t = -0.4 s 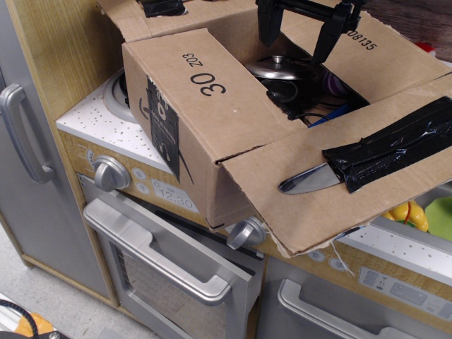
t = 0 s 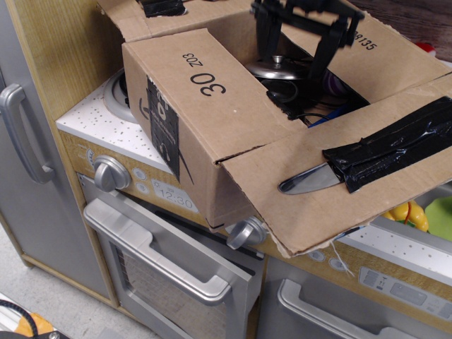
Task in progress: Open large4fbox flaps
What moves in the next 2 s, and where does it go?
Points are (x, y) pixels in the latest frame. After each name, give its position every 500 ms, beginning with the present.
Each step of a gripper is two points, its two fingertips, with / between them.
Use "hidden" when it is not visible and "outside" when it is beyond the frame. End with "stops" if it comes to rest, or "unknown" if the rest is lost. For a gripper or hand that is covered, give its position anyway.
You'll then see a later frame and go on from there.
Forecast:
cardboard box flap marked 30: (210, 93) (211, 92) (212, 91) (208, 78) (201, 57)
black robot gripper: (266, 60)/(312, 78) (258, 82)/(303, 99) (265, 88)/(307, 106) (258, 79)/(298, 96) (241, 59)/(280, 76)

